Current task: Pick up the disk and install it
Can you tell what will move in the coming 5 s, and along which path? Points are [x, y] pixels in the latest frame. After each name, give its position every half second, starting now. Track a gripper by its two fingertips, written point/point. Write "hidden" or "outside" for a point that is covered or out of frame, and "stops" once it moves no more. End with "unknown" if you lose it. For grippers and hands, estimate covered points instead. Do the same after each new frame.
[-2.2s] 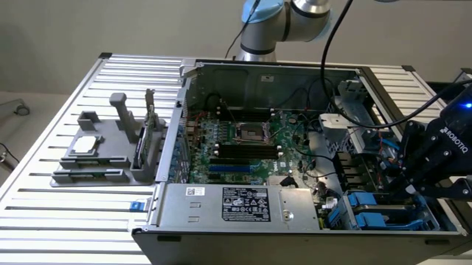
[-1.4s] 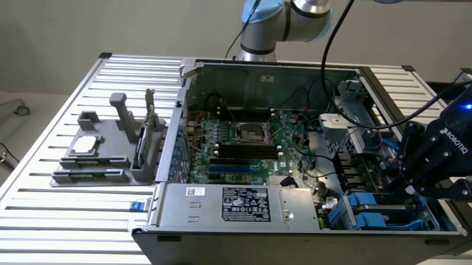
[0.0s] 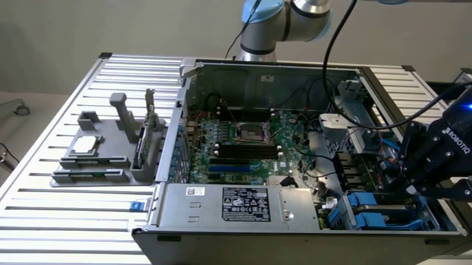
gripper: [393, 198]/[391, 194] [393, 199]/[391, 195] [393, 201]/[391, 197] [394, 201]/[392, 197] [396, 202]/[391, 193] [403, 201]/[394, 185] [409, 196]/[399, 179] [415, 190]/[405, 173] [414, 189]/[404, 172] [407, 189]/[397, 172] [395, 189]/[386, 172]

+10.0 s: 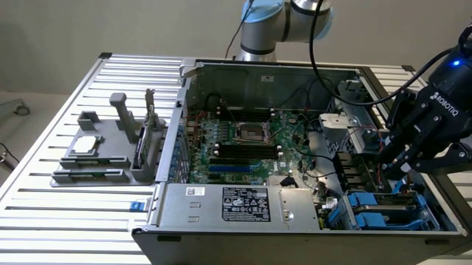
gripper: [388, 181]/[380, 166] [390, 182]/[382, 167] [391, 182]/[382, 167] [391, 181]/[383, 167] [392, 182]/[384, 167] [392, 181]/[385, 169] [390, 177]/[388, 173] [389, 178]/[387, 175] [387, 182]/[385, 179] [385, 187]/[383, 183] [387, 190]/[385, 186]

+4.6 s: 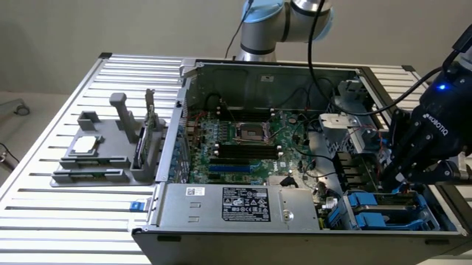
gripper: [385, 188]/[383, 184] [387, 190]/[385, 187] [387, 193]/[385, 189] [386, 194]/[385, 190] [386, 195]/[385, 191] [387, 196]/[385, 192] [387, 197]/[386, 193] [388, 199]/[386, 196] [388, 200]/[386, 197] [388, 200]/[386, 196] [393, 203]/[387, 190]

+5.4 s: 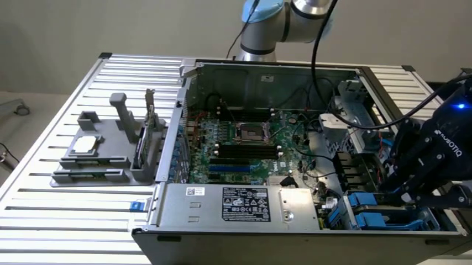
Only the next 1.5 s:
gripper: [390, 205]/[384, 192] [381, 207]/[376, 194] [378, 206]/[373, 192] [378, 201]/[375, 193]

